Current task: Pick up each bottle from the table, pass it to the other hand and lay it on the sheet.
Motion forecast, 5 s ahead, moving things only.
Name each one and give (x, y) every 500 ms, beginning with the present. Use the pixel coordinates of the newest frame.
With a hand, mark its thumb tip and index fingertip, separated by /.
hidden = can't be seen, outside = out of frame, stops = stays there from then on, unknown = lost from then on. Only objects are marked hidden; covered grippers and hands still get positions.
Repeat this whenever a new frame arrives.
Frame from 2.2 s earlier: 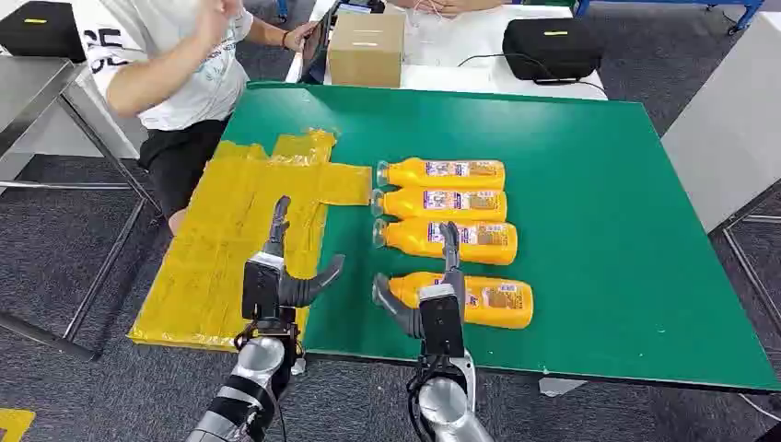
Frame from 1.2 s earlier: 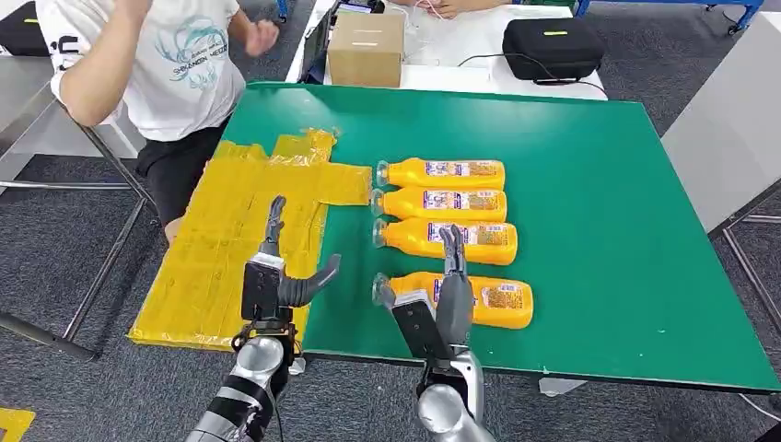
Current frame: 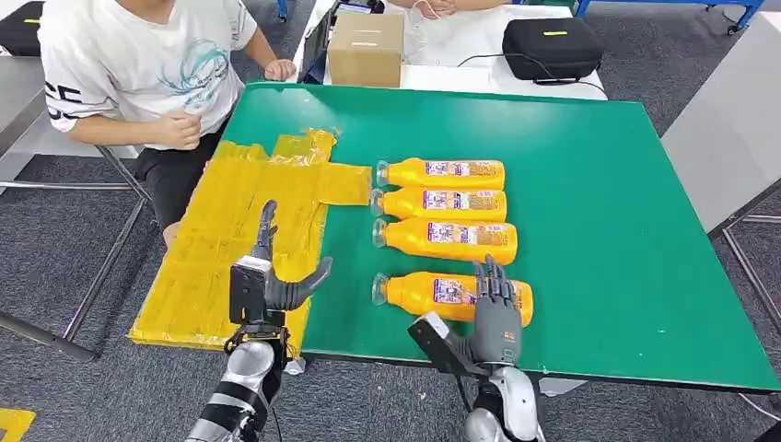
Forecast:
orange detergent bottle: (456, 298) (456, 298) (456, 295) (456, 288) (451, 274) (436, 259) (384, 218) (371, 202) (361, 212) (338, 213) (311, 205)
left robot hand: (328, 259)/(272, 201) (328, 258)/(271, 201) (334, 260)/(282, 201) (333, 259)/(282, 201) (332, 256)/(283, 199) (332, 252)/(282, 194) (352, 241)/(303, 182) (382, 245)/(339, 189) (382, 248)/(341, 194) (367, 238)/(327, 189) (347, 219)/(297, 181)
right robot hand: (439, 317)/(477, 263) (451, 320)/(483, 264) (461, 320)/(484, 264) (468, 312)/(483, 257) (468, 298)/(479, 258) (454, 288)/(466, 249) (397, 262)/(422, 219) (386, 249)/(406, 201) (376, 254)/(389, 211) (355, 260)/(375, 216) (343, 264)/(397, 197)
human hand on the left: (195, 117)/(200, 125) (199, 129)/(205, 136) (199, 193)/(190, 215) stops

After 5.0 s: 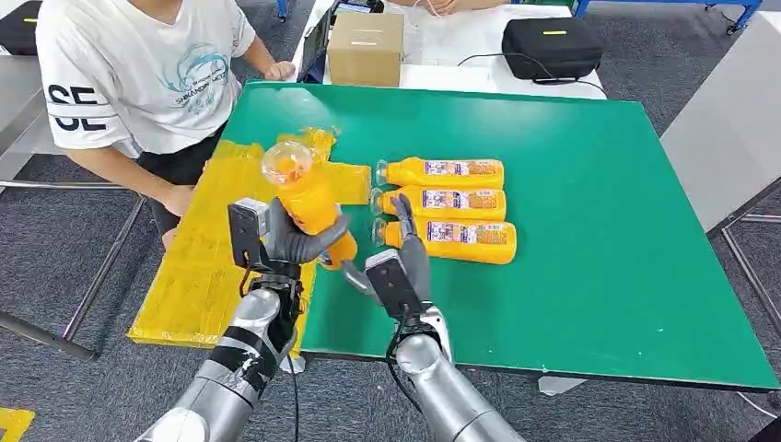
orange detergent bottle: (311, 205) (285, 202) (259, 207) (239, 240) (229, 248) (229, 250) (229, 252) (229, 252) (229, 252) (255, 156) (262, 133)
orange detergent bottle: (448, 241) (448, 241) (448, 241) (448, 241) (448, 241) (450, 242) (454, 265) (455, 298) (454, 296) (454, 295) (457, 290)
left robot hand: (347, 219)/(297, 181) (309, 218)/(284, 177) (274, 226)/(272, 183) (258, 263)/(265, 219) (255, 272)/(263, 223) (261, 260)/(253, 196) (272, 237)/(234, 169) (302, 246)/(264, 181) (329, 262)/(292, 197) (326, 263)/(288, 199) (322, 264)/(285, 200)
right robot hand: (343, 264)/(397, 197) (365, 251)/(425, 188) (381, 240)/(447, 180) (379, 237)/(442, 178) (377, 230)/(435, 175) (375, 236)/(431, 177) (374, 246)/(431, 181) (378, 250)/(435, 189) (380, 270)/(439, 207) (413, 302)/(450, 240) (438, 309)/(466, 247)
human hand on the left: (198, 192)/(188, 215) (196, 192)/(187, 216) (195, 192)/(186, 216) (193, 166)/(188, 186) (221, 85)/(228, 95) (337, 173)/(342, 191) (408, 254)/(410, 280) (346, 222)/(354, 245) (220, 209)/(207, 230) (218, 146)/(210, 166) (209, 156)/(201, 179)
human hand on the right: (288, 63)/(294, 72) (291, 41)/(292, 34) (298, 22)/(297, 10) (319, 19)/(321, 34) (321, 22)/(322, 36) stops

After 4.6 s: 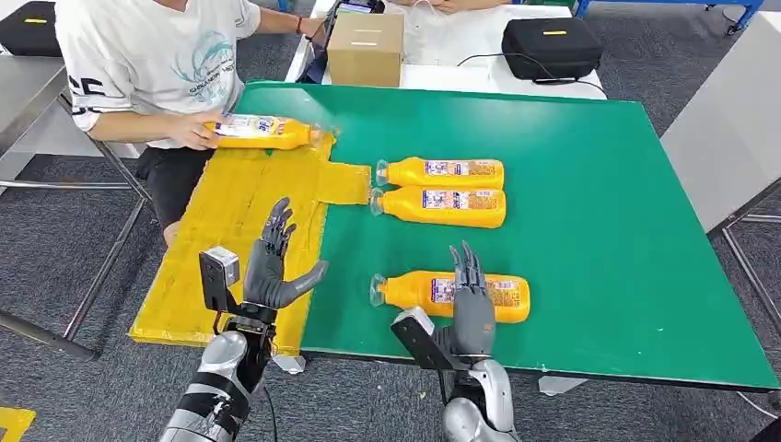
orange detergent bottle: (454, 295) (458, 289) (459, 281) (458, 272) (441, 257) (400, 227) (375, 209) (344, 209) (332, 211) (310, 206) (277, 195)
left robot hand: (326, 263)/(287, 199) (320, 264)/(284, 201) (317, 266)/(285, 201) (317, 266)/(287, 199) (320, 258)/(289, 194) (327, 245)/(290, 186) (344, 245)/(312, 184) (367, 244)/(329, 186) (369, 237)/(342, 183) (348, 226)/(316, 180) (314, 212)/(265, 178)
right robot hand: (421, 308)/(453, 247) (442, 309)/(470, 247) (458, 306)/(475, 245) (466, 296)/(466, 245) (452, 282)/(451, 242) (410, 262)/(424, 223) (387, 249)/(406, 210) (371, 256)/(378, 206) (361, 258)/(364, 211) (360, 254)/(387, 203) (364, 245)/(431, 186)
human hand on the left: (223, 120)/(218, 138) (206, 165)/(197, 189) (196, 194)/(185, 220) (197, 196)/(186, 221) (197, 197)/(186, 221) (196, 195)/(186, 219) (195, 194)/(185, 219) (196, 186)/(188, 212) (196, 185)/(189, 210) (206, 138)/(204, 157) (222, 60)/(228, 68)

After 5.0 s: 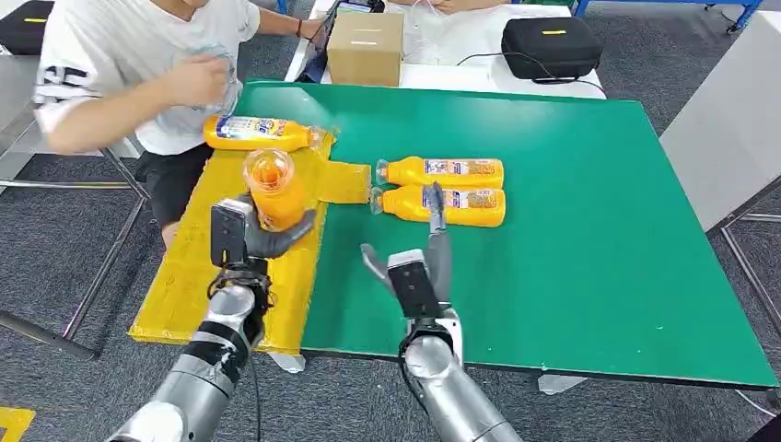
orange detergent bottle: (277, 195) (259, 218) (240, 241) (235, 248) (234, 251) (234, 235) (235, 205) (236, 175) (241, 166) (247, 162) (250, 160)
orange detergent bottle: (442, 205) (454, 243) (466, 281) (467, 294) (465, 302) stops
left robot hand: (314, 212)/(265, 178) (286, 237)/(260, 199) (259, 261)/(255, 220) (257, 260)/(248, 210) (262, 251)/(241, 191) (269, 250)/(239, 184) (278, 253)/(241, 187) (287, 257)/(242, 189) stops
right robot hand: (364, 245)/(431, 186) (383, 237)/(455, 178) (402, 229)/(479, 170) (404, 228)/(478, 168) (400, 228)/(472, 168) (403, 243)/(471, 183) (411, 267)/(474, 208) (418, 291)/(477, 234) (434, 307)/(482, 252) (451, 321)/(487, 267) (462, 330)/(486, 275)
human hand on the left: (222, 60)/(228, 68) (315, 158)/(313, 172) (407, 256)/(398, 276) (398, 206)/(394, 226) (364, 118)/(368, 137) (318, 97)/(321, 116) (263, 121)/(261, 140) (209, 145)/(201, 164) (194, 171)/(184, 193) (189, 197)/(178, 223) (187, 212)/(174, 242)

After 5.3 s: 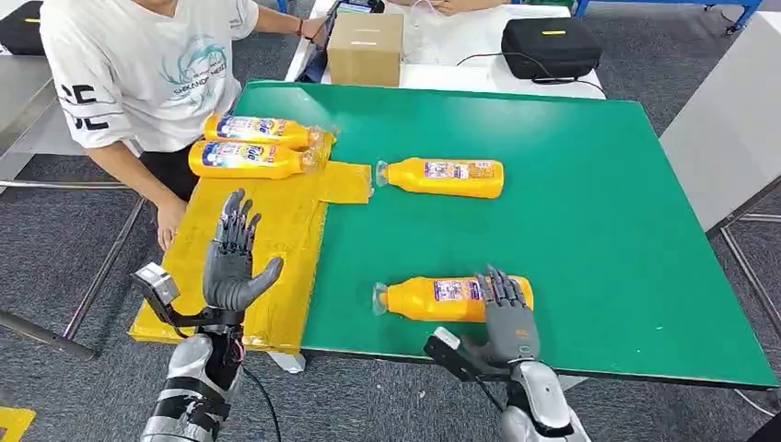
orange detergent bottle: (456, 299) (455, 287) (451, 275) (441, 273) (432, 281) (432, 280) (432, 280) (434, 276) (434, 274) (443, 267) (425, 248)
left robot hand: (279, 259)/(240, 190) (281, 259)/(245, 188) (295, 255)/(264, 188) (303, 252)/(269, 189) (303, 245)/(268, 187) (306, 243)/(270, 188) (305, 249)/(273, 193) (304, 251)/(272, 195) (302, 252)/(271, 196) (304, 252)/(280, 192) (317, 248)/(293, 189)
right robot hand: (464, 330)/(478, 275) (470, 314)/(467, 269) (470, 299)/(461, 260) (448, 290)/(443, 251) (408, 265)/(419, 229) (404, 261)/(430, 213) (416, 284)/(440, 232) (431, 295)/(441, 237) (435, 297)/(439, 237) (446, 286)/(443, 240) (429, 273)/(431, 230)
human hand on the left: (187, 212)/(172, 242) (187, 212)/(172, 242) (188, 216)/(173, 245) (188, 215)/(172, 246) (187, 212)/(172, 243) (188, 202)/(175, 233) (197, 152)/(191, 181) (204, 40)/(214, 61) (218, 21)/(230, 35) (223, 25)/(235, 36) (223, 28)/(235, 40)

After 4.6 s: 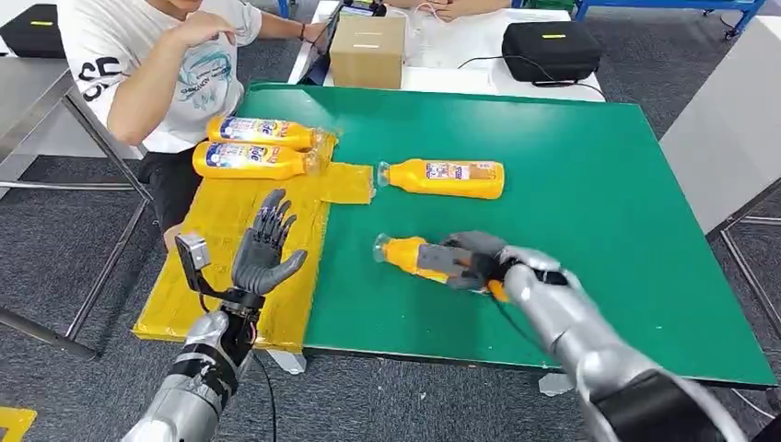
orange detergent bottle: (445, 265) (420, 243) (394, 222) (369, 200) (347, 207) (326, 215) (321, 217) (299, 200) (242, 190) (218, 213) (212, 233)
orange detergent bottle: (443, 176) (443, 176) (443, 176) (443, 176) (443, 176) (443, 176) (443, 176) (455, 215) (471, 286) (468, 295) (467, 295)
left robot hand: (305, 252)/(282, 190) (321, 247)/(295, 188) (336, 243)/(309, 186) (351, 238)/(322, 183) (351, 233)/(332, 185) (351, 228)/(341, 188) (351, 220)/(338, 188) (326, 211)/(304, 175) (269, 212)/(248, 164) (244, 234)/(247, 188) (235, 255)/(251, 211)
right robot hand: (449, 283)/(444, 241) (424, 271)/(428, 227) (399, 258)/(412, 214) (373, 245)/(395, 200) (358, 253)/(373, 204) (343, 260)/(351, 208) (335, 267)/(349, 202) (348, 260)/(384, 194) (380, 238)/(445, 172) (394, 231)/(467, 163) (395, 231)/(467, 162)
human hand on the left: (223, 26)/(236, 37) (222, 29)/(235, 40) (222, 32)/(234, 44) (221, 35)/(233, 48) (219, 43)/(230, 59) (216, 51)/(228, 71) (297, 93)/(298, 116) (422, 194)/(412, 218) (423, 274)/(406, 292) (318, 139)/(313, 155) (207, 47)/(214, 62)

